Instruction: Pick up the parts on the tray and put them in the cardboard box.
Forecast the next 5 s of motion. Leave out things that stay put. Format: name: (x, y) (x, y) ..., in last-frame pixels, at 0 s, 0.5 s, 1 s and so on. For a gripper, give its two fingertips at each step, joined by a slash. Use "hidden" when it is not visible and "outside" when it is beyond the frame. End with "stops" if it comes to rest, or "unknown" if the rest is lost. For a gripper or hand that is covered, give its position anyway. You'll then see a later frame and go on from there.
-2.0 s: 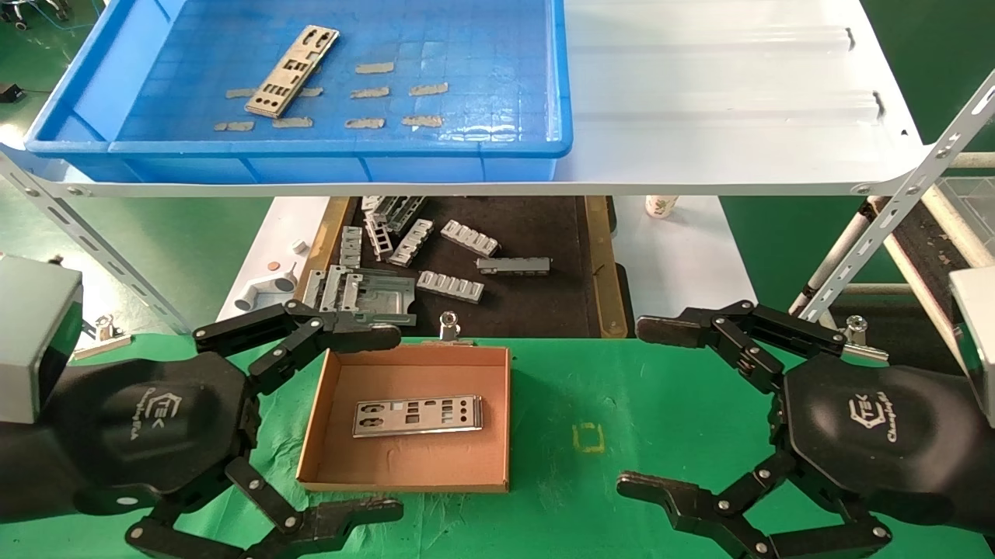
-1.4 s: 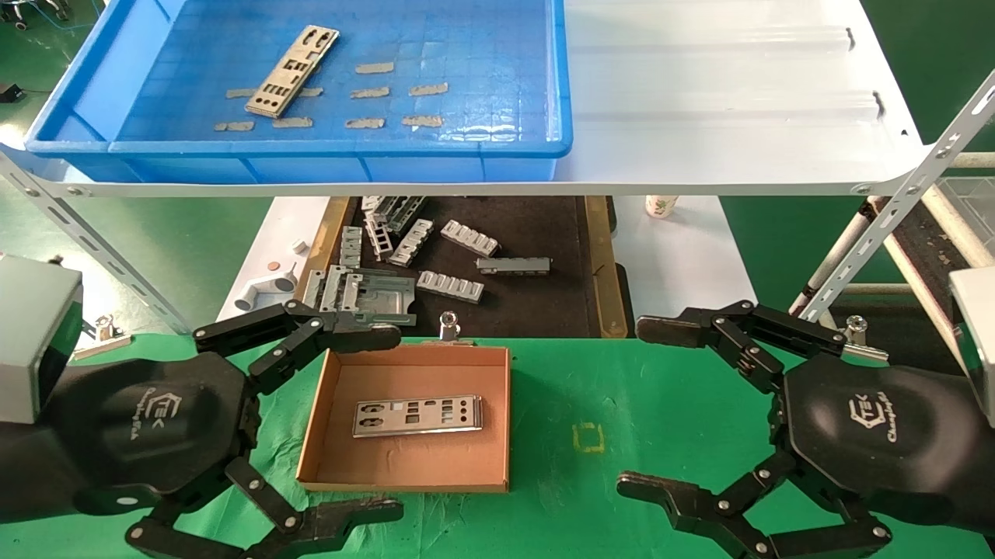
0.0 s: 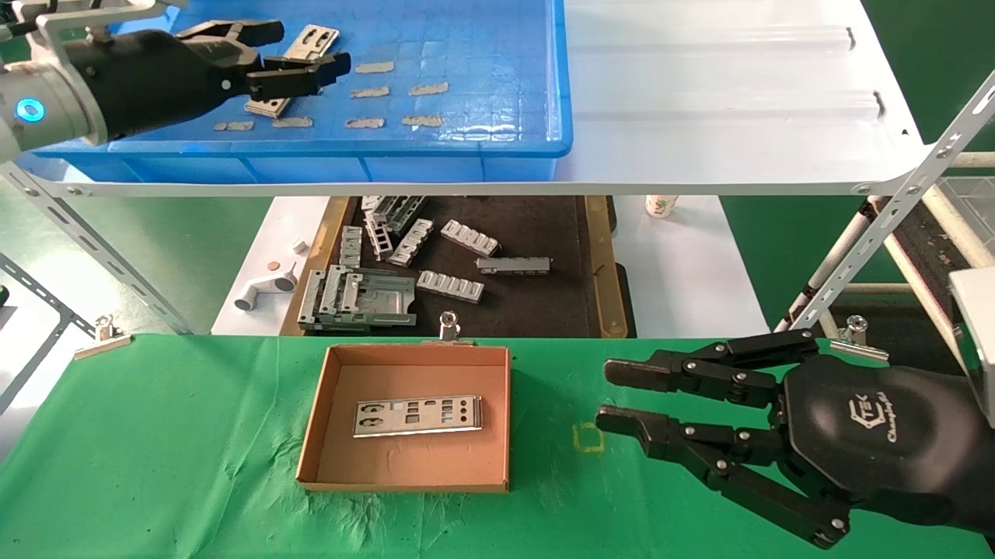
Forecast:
silver metal I/O plate: (292, 70) (292, 70) (292, 70) (292, 70) (294, 70) (294, 49) (310, 19) (398, 85) (414, 351) (409, 413) (410, 411)
left gripper: (281, 30)/(348, 64) (267, 39)/(336, 67) (253, 49)/(324, 71) (258, 51)/(322, 68) (272, 52)/(318, 63) (283, 35)/(316, 40) (302, 10)/(330, 18) (387, 59)/(400, 110) (398, 314)/(390, 380) (429, 393)/(426, 433) (428, 391)/(429, 429)

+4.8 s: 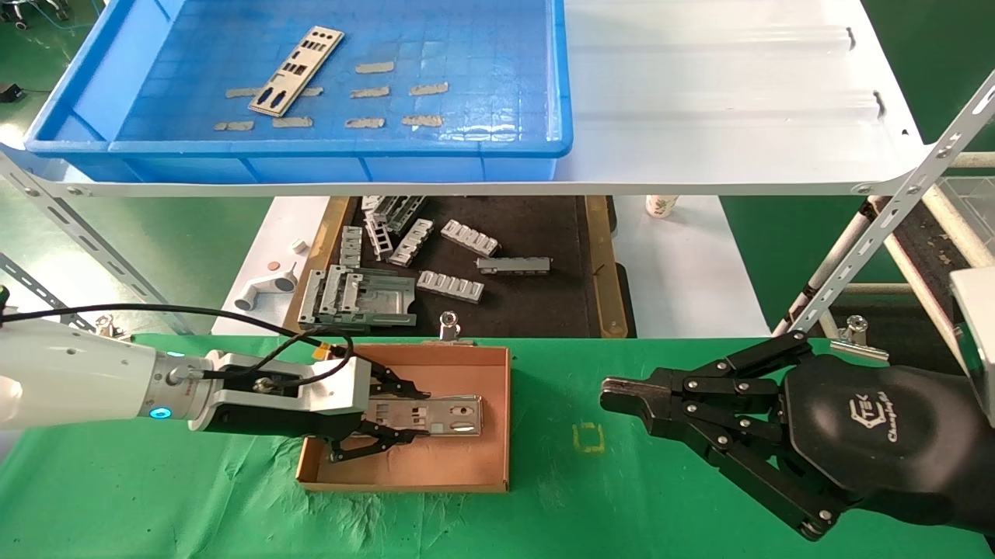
left gripper: (429, 394)/(429, 433) (426, 387)/(428, 424) (424, 381)/(428, 422) (420, 369)/(416, 429) (434, 352)/(428, 432) (442, 333)/(445, 418) (436, 310)/(451, 398) (429, 290)/(451, 384) (413, 287)/(431, 402) (402, 308)/(411, 454) (401, 319)/(407, 475)
right gripper: (603, 387)/(602, 399) (603, 387)/(602, 399) (603, 387)/(602, 399) (603, 387)/(602, 399) (603, 387)/(602, 399) (605, 380)/(601, 406) (607, 369)/(599, 419) (613, 356)/(599, 436) (629, 335)/(611, 471) (639, 328)/(619, 484) (639, 328)/(619, 484)

